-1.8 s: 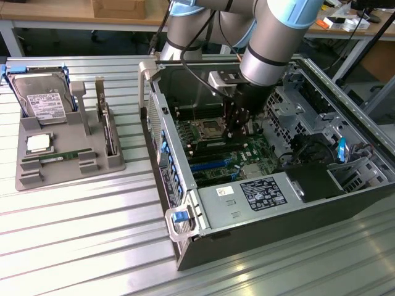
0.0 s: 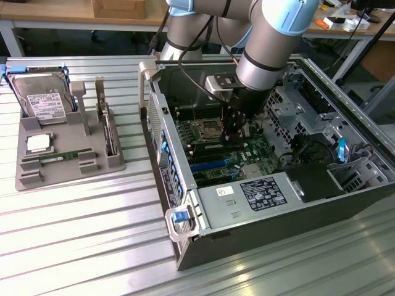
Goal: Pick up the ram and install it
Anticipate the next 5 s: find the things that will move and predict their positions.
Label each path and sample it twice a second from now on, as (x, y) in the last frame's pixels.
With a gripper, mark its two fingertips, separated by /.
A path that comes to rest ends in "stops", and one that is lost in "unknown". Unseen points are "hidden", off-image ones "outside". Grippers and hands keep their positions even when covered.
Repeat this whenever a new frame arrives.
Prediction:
gripper: (224, 141)/(224, 142) (224, 141)/(224, 142) (224, 142)/(224, 143) (224, 142)/(224, 143) (223, 140)/(225, 145) (224, 134)/(226, 138) (224, 133)/(224, 133) (225, 132)/(225, 132) (233, 131)/(233, 131) (243, 130)/(243, 130) (248, 125)/(249, 125)

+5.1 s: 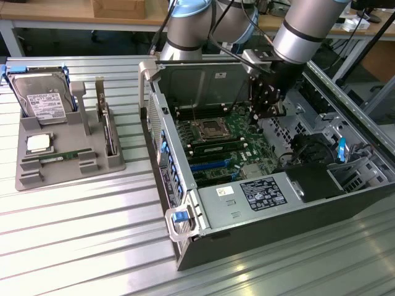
gripper: (250, 123)/(250, 123) (257, 112)/(257, 112) (263, 98)/(263, 98) (264, 95)/(264, 95) (264, 95)/(264, 95) (264, 95)/(264, 95) (260, 101)/(260, 101) (254, 108)/(254, 108) (251, 115)/(251, 115) (248, 123)/(248, 123) (246, 133)/(246, 133)

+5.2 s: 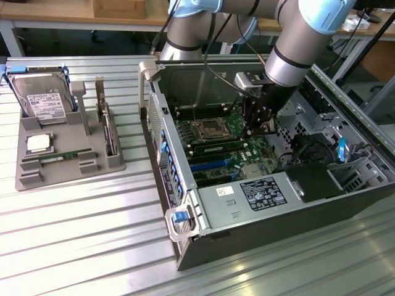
gripper: (245, 136)/(245, 136) (242, 141)/(242, 141) (242, 138)/(242, 138) (226, 140)/(226, 140) (207, 143)/(207, 143) (197, 148)/(197, 148) (201, 142)/(201, 143) (217, 140)/(217, 140) (229, 138)/(229, 138) (241, 137)/(241, 137) (248, 135)/(248, 135)

